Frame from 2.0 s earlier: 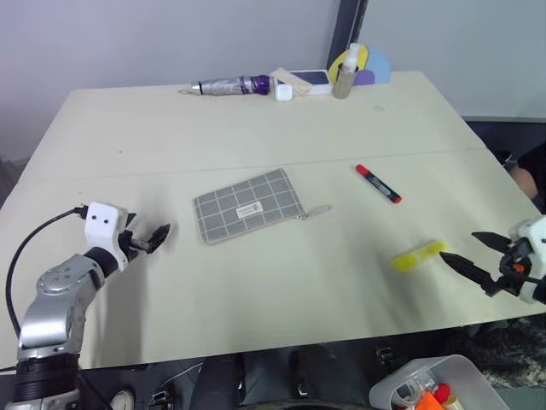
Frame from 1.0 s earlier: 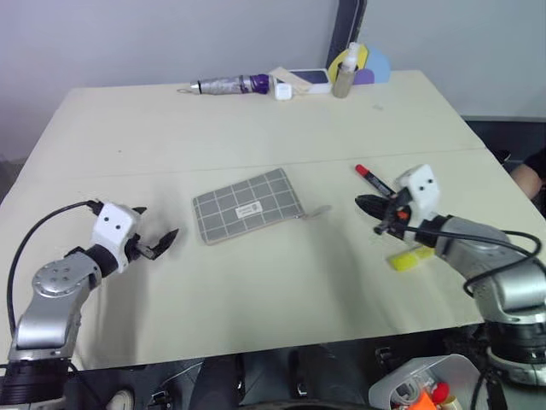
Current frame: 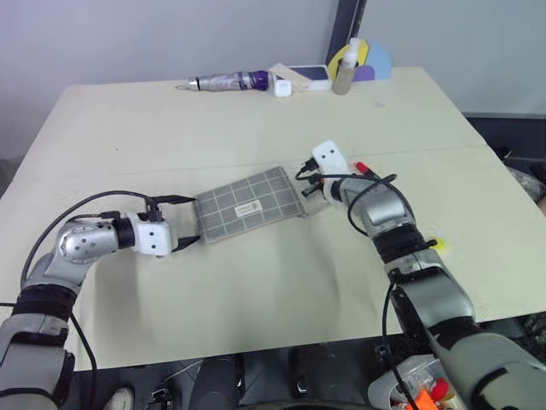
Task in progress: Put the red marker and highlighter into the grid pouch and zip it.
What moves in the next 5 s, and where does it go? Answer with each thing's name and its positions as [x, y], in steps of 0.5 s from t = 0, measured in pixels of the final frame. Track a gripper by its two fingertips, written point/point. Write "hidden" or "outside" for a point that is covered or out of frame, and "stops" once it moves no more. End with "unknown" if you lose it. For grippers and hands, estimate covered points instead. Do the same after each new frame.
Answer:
gray grid zipper pouch: [248, 205] [248, 206] [240, 209] [235, 209] [247, 190] [267, 179] [280, 178] [280, 180] [282, 180] [286, 182] [292, 187]
left gripper: [196, 199]/[200, 237] [208, 202]/[204, 242] [218, 204]/[212, 243] [224, 232]/[217, 241] [227, 199]/[227, 207] [240, 179]/[250, 184] [254, 181]/[264, 184] [256, 184]/[265, 188] [257, 184]/[266, 187] [260, 185]/[269, 188] [265, 185]/[273, 189]
right gripper: [308, 182]/[312, 179] [294, 185]/[298, 182] [283, 189]/[287, 187] [280, 191]/[284, 189] [317, 166]/[322, 160] [321, 185]/[346, 161] [322, 170]/[335, 161] [319, 169]/[326, 164] [319, 171]/[330, 163] [308, 178]/[312, 175] [275, 200]/[278, 196]

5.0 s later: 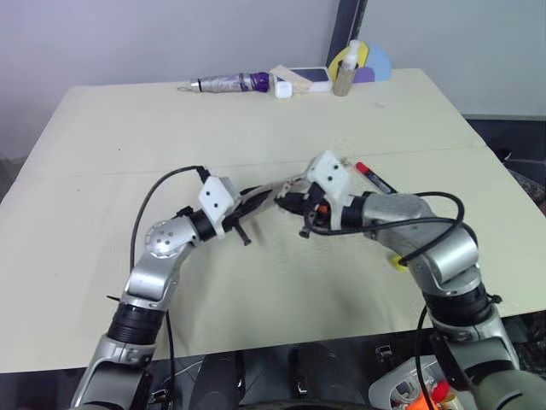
gray grid zipper pouch: [292, 187] [293, 194] [305, 192] [309, 193] [309, 191] [296, 186] [283, 181] [280, 183] [286, 189] [291, 195] [302, 202]
red and black marker: [378, 182] [378, 182] [378, 182] [378, 182] [378, 182] [378, 182] [378, 182] [374, 186] [365, 195] [355, 204] [344, 212]
left gripper: [265, 185]/[273, 189] [273, 184]/[281, 189] [280, 196]/[288, 200] [286, 197]/[291, 202] [284, 197]/[289, 202] [273, 193]/[277, 198] [261, 189]/[265, 194] [259, 192]/[263, 197] [263, 199]/[267, 205] [268, 207]/[272, 213] [276, 216]/[280, 222]
right gripper: [275, 200]/[278, 196] [267, 213]/[270, 209] [285, 212]/[288, 208] [283, 216]/[287, 212] [297, 216]/[303, 211] [332, 207]/[342, 199] [367, 197]/[380, 187] [379, 198]/[388, 191] [375, 207]/[382, 198] [370, 215]/[376, 204] [375, 233]/[384, 216]

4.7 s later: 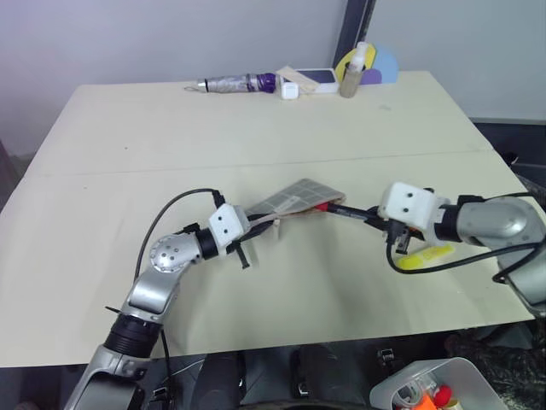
gray grid zipper pouch: [295, 200] [306, 204] [317, 208] [322, 212] [322, 212] [320, 211] [320, 212] [322, 217] [325, 217] [326, 195] [325, 174]
red and black marker: [348, 213] [341, 212] [334, 212] [340, 216] hidden hidden hidden hidden hidden hidden hidden
yellow highlighter: [425, 258] [425, 258] [425, 258] [425, 258] [400, 244] [375, 229] [372, 227] [360, 230] [341, 225] [338, 214] hidden
left gripper: [271, 214]/[275, 220] [280, 217]/[283, 224] [288, 220]/[292, 227] [293, 223]/[297, 229] [292, 222]/[296, 229] [290, 221]/[293, 228] [290, 222]/[294, 229] [297, 229]/[299, 236] [301, 228]/[303, 235] [297, 202]/[302, 208] [299, 177]/[305, 182]
right gripper: [363, 221]/[369, 210] [383, 241]/[394, 220] [402, 261]/[419, 230] [420, 273]/[429, 241] [392, 253]/[399, 230] [363, 235]/[368, 221] [360, 234]/[364, 218] [347, 237]/[351, 223] [332, 232]/[338, 209] [322, 217]/[336, 184] [304, 204]/[318, 186]

